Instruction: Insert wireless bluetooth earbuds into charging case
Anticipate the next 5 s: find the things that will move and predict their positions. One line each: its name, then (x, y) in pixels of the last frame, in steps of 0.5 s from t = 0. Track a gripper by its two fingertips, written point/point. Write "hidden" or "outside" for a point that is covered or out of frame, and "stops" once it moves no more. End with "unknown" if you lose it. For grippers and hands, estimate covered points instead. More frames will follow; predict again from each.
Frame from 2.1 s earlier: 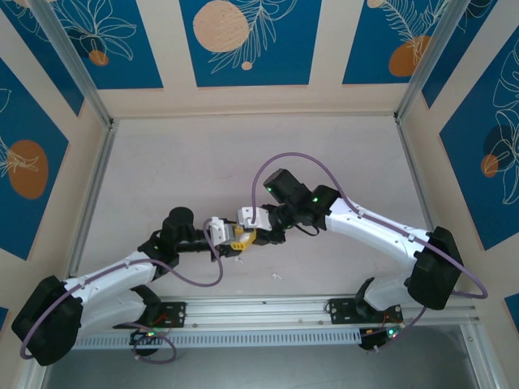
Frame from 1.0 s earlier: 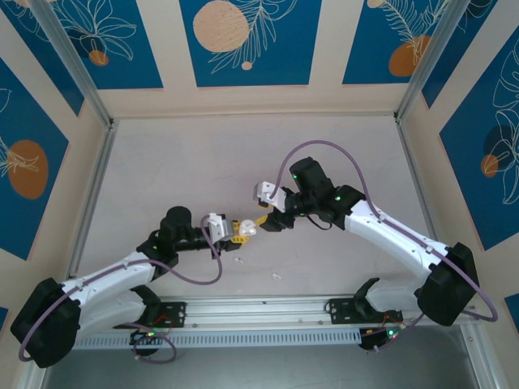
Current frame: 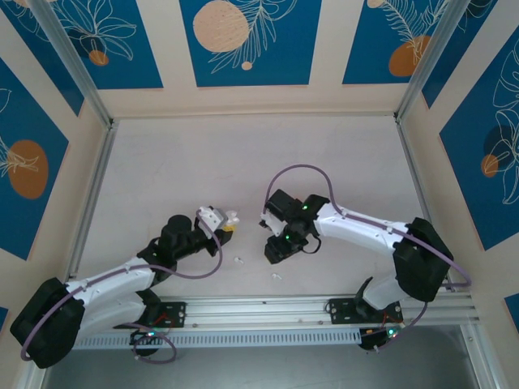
white charging case: (232, 219) (231, 219) (231, 219) (231, 219) (231, 219) (230, 219) (233, 221) (241, 226) (250, 229) (256, 225) (257, 222)
white earbud: (277, 276) hidden hidden hidden (277, 276) hidden hidden hidden hidden (263, 220) (261, 219)
robot's left gripper: (231, 221)/(234, 225) (231, 222)/(234, 225) (231, 222)/(234, 226) (231, 222)/(234, 226) (230, 222)/(233, 225) (230, 222)/(233, 225) (231, 222)/(234, 225) (241, 228)/(244, 232) (251, 233)/(253, 236) (258, 227)/(260, 231) (260, 225)/(262, 229)
robot's right gripper: (274, 257)/(283, 252) (278, 276)/(286, 270) (279, 275)/(286, 270) (277, 272)/(283, 268) (270, 269)/(279, 263) (276, 269)/(281, 265) (277, 263)/(280, 261) (277, 237)/(280, 236) (272, 215)/(275, 214) (268, 214)/(270, 213) (267, 212)/(268, 211)

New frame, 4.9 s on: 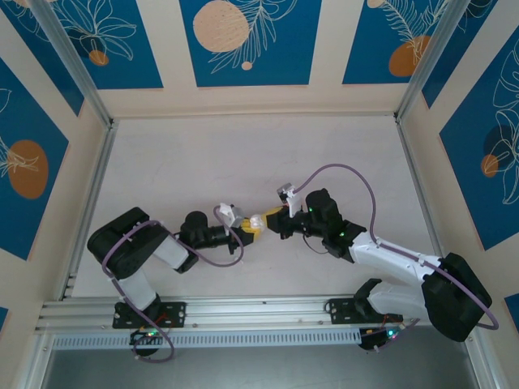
robot's left gripper: (260, 226)/(261, 229) (260, 224)/(262, 227) (260, 223)/(262, 226) (260, 222)/(262, 226) (261, 223)/(262, 226) (260, 220)/(261, 224) (260, 219)/(261, 223) (258, 220)/(260, 224) (258, 220)/(260, 224) (258, 220)/(259, 225) (253, 217)/(255, 223)

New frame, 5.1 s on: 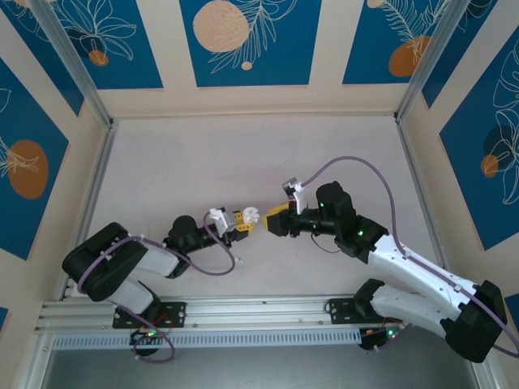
white charging case: (251, 215) (250, 215) (250, 215) (249, 213) (248, 213) (247, 213) (244, 211) (216, 201) (190, 200) (177, 199) (179, 196)
white earbud: (252, 217) (252, 217) (252, 216) (251, 216) (249, 216) (238, 229) (210, 262) (203, 269) stops
robot's left gripper: (252, 217)/(254, 222) (251, 217)/(254, 222) (251, 216)/(254, 221) (251, 214)/(253, 220) (250, 215)/(252, 220) (249, 215)/(251, 220) (247, 214)/(250, 219) (221, 200)/(224, 202) (191, 204)/(195, 205) (179, 201)/(183, 201) (180, 198)/(184, 198)
robot's right gripper: (265, 213)/(274, 208) (262, 223)/(271, 220) (257, 221)/(267, 218) (258, 220)/(266, 218) (260, 216)/(267, 214) (259, 213)/(267, 211) (261, 213)/(269, 211) (257, 227)/(265, 225) (228, 247)/(237, 247) (204, 256)/(213, 257) (201, 263)/(209, 263)

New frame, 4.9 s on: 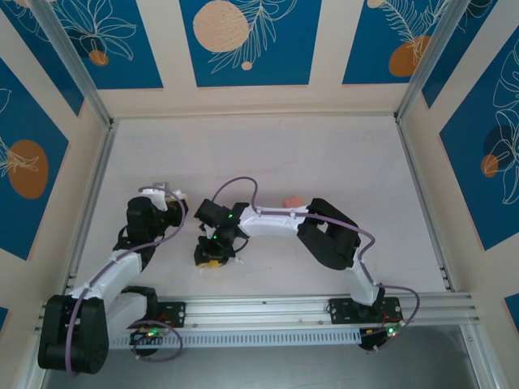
white charging case: (179, 196) (179, 195) (179, 193) (179, 193) (179, 193) (180, 192) (180, 193) (196, 200) (212, 208) (226, 217) (236, 222)
white earbud: (202, 269) (202, 269) (202, 269) (202, 269) (202, 269) (204, 269) (215, 258) (227, 247) (239, 235) (245, 224) (245, 216)
robot's left gripper: (180, 199)/(184, 198) (181, 197)/(185, 197) (180, 195)/(184, 195) (181, 196)/(184, 195) (181, 195)/(185, 195) (182, 194)/(185, 194) (182, 195)/(186, 195) (190, 198)/(193, 198) (211, 207)/(214, 208) (228, 221)/(231, 223) (238, 227)/(240, 230)
robot's right gripper: (201, 262)/(210, 262) (200, 265)/(209, 265) (201, 263)/(208, 264) (204, 263)/(209, 263) (203, 263)/(209, 263) (206, 262)/(210, 262) (219, 249)/(222, 250) (231, 238)/(234, 239) (245, 227)/(248, 228) (254, 219)/(257, 219) (251, 207)/(254, 207)

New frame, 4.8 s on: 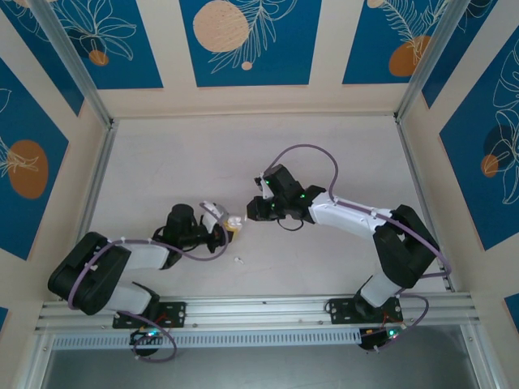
white charging case: (234, 223) (238, 220) (239, 218) (238, 215) (238, 214) (237, 214) (223, 207) (200, 200) (186, 200) (175, 200) (173, 200)
white earbud: (246, 217) (245, 213) (242, 215) (242, 215) (242, 218) (240, 233) hidden (217, 236) (217, 236) (217, 236) hidden
robot's left gripper: (236, 226)/(238, 229) (240, 225)/(242, 228) (241, 221)/(243, 224) (241, 219)/(243, 222) (241, 218)/(243, 221) (239, 219)/(241, 222) (226, 211)/(229, 213) (202, 200)/(206, 201) (186, 205)/(190, 204) (179, 202)/(182, 202) (177, 203)/(180, 202)
robot's right gripper: (252, 209)/(255, 209) (250, 207)/(253, 207) (247, 208)/(250, 207) (248, 209)/(250, 208) (249, 207)/(251, 207) (250, 206)/(254, 206) (258, 217)/(263, 216) (245, 204)/(250, 197) (239, 229)/(237, 219) (225, 231)/(221, 222) (222, 236)/(217, 228)

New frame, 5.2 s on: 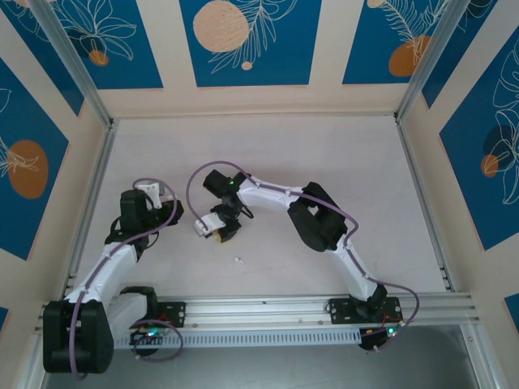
white charging case: (173, 200) (173, 200) (181, 197) (213, 196) (243, 195) (255, 195) (256, 192) (255, 190) (255, 190) (254, 188) (253, 186)
white earbud: hidden hidden hidden (252, 201) (259, 194) (260, 191) (259, 190) (258, 189) stops
robot's left gripper: (177, 203)/(180, 202) (177, 203)/(180, 202) (181, 199)/(185, 199) (216, 199)/(218, 200) (246, 200)/(249, 203) (259, 198)/(261, 202) (259, 195)/(262, 199) (259, 193)/(261, 197) (259, 193)/(261, 197) (257, 190)/(260, 194) (256, 188)/(258, 192)
robot's right gripper: (222, 237)/(217, 230) (222, 236)/(219, 232) (232, 235)/(231, 232) (251, 204)/(252, 201) (263, 189)/(264, 187) (263, 186)/(264, 184) (262, 186)/(263, 184) (262, 185)/(263, 183) (261, 182)/(262, 180) stops

